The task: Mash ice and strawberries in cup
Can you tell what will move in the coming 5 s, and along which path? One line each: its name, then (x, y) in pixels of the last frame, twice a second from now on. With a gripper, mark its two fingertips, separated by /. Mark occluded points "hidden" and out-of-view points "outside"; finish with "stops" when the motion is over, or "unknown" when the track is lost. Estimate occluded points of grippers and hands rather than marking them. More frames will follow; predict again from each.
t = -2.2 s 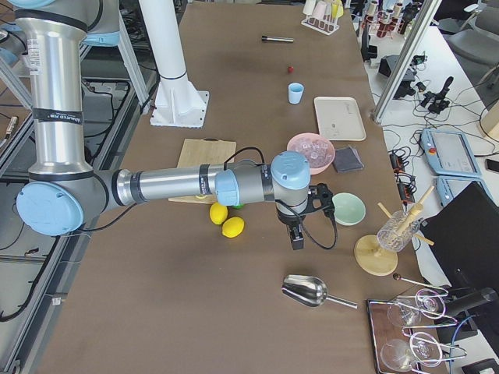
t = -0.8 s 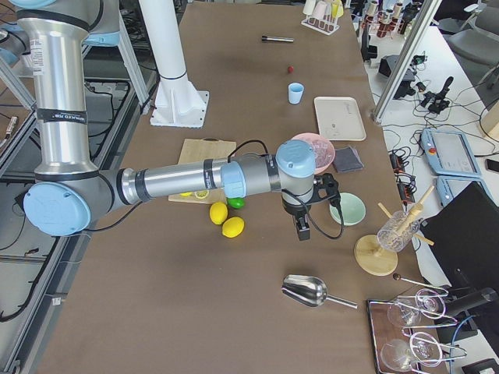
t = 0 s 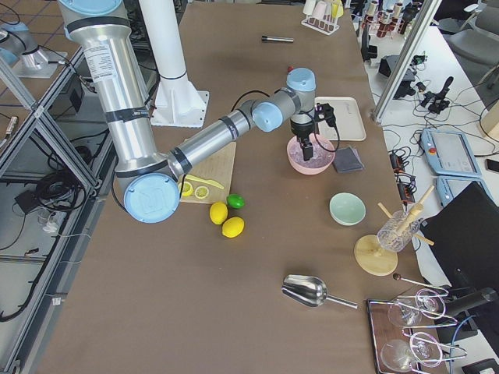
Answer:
clear ice cube: (319, 156) (319, 156) (319, 156) (319, 156) (319, 156) (319, 156) (321, 148) (315, 124) (304, 91) hidden hidden
robot's right gripper: (300, 142)/(307, 160) (301, 140)/(309, 154) (309, 148)/(321, 160) (311, 148)/(324, 158) (309, 151)/(322, 160) (313, 153)/(318, 157) (316, 150)/(320, 154) (317, 118)/(319, 122) (304, 88)/(304, 92) (301, 81)/(300, 85) (300, 81)/(300, 85)

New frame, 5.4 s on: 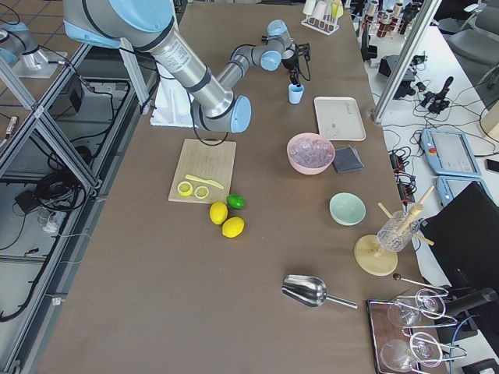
clear ice cube: (297, 151) (297, 151) (297, 151) (297, 151) (297, 151) (297, 151) (297, 151) (297, 151) (298, 146) (300, 135) (302, 124)
robot's right gripper: (300, 76)/(300, 87) (302, 92)/(304, 107) (306, 121)/(306, 137) (312, 138)/(306, 152) (311, 134)/(304, 145) (306, 140)/(300, 147) (303, 144)/(297, 151) (302, 148)/(298, 153) (302, 148)/(298, 152) (306, 146)/(303, 149) (307, 123)/(304, 127)

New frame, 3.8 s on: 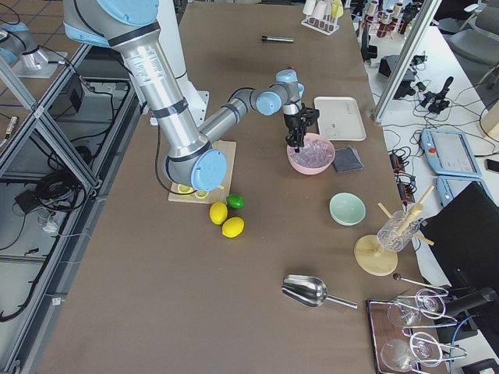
clear ice cube: (297, 151) (299, 140) (301, 129) (303, 112) (304, 89) (302, 80) (299, 83) hidden hidden hidden hidden
robot's right gripper: (301, 148)/(298, 152) (303, 149)/(301, 152) (308, 137)/(305, 141) (306, 103)/(304, 106) (310, 77)/(308, 81) (304, 76)/(302, 80) (301, 80)/(300, 83) (303, 78)/(300, 86) (308, 81)/(305, 93) (315, 108)/(316, 121) (318, 129)/(322, 141)

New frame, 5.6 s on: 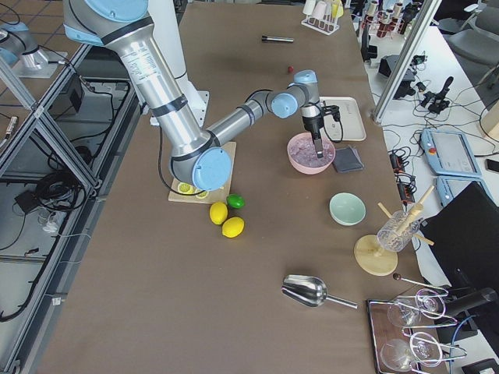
clear ice cube: (315, 163) (315, 163) (315, 163) (315, 163) (315, 163) (315, 163) (315, 148) (315, 132) (309, 114) (301, 96) (295, 82)
robot's right gripper: (319, 148)/(321, 157) (315, 153)/(321, 159) (313, 156)/(324, 159) (311, 161)/(321, 163) (312, 163)/(319, 165) (313, 164)/(318, 165) (315, 160)/(319, 161) (315, 132)/(318, 134) (306, 93)/(307, 96) (302, 78)/(302, 82) (296, 79)/(296, 83)

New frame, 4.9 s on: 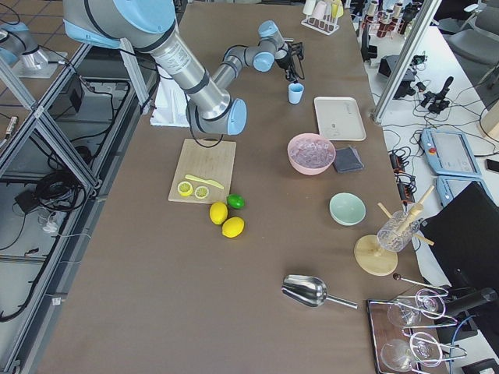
robot's left gripper: outside outside outside outside outside outside outside (286, 9)/(286, 14) (289, 32)/(289, 38) (291, 54)/(289, 61) (290, 64)/(287, 71)
robot's right gripper: (297, 79)/(297, 83) (297, 79)/(297, 83) (297, 79)/(297, 84) (297, 78)/(297, 84) (298, 74)/(298, 86) (300, 99)/(303, 113) (305, 134)/(311, 150) (300, 182)/(308, 202) (291, 220)/(298, 246) (286, 228)/(293, 254) (284, 230)/(290, 256)

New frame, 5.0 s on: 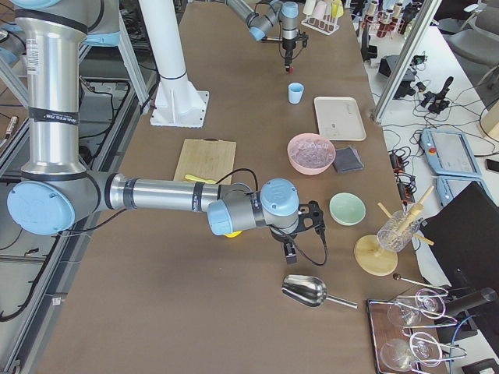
red strawberry: (290, 69) (290, 70) (290, 70) (296, 69) (304, 68) (302, 76) (299, 82) hidden hidden hidden hidden
robot's left gripper: (289, 64)/(287, 71) (289, 67)/(286, 74) (290, 69)/(288, 74) (293, 68)/(292, 71) (303, 69)/(302, 72) (300, 77)/(300, 80) (297, 84)/(297, 87) (297, 83)/(298, 88) (297, 69)/(299, 75) (295, 45)/(296, 52) (290, 27)/(290, 34)
robot's right gripper: (284, 230)/(290, 257) (282, 232)/(288, 259) (281, 232)/(288, 259) (282, 231)/(288, 258) (280, 234)/(286, 262) (279, 238)/(284, 265) stops

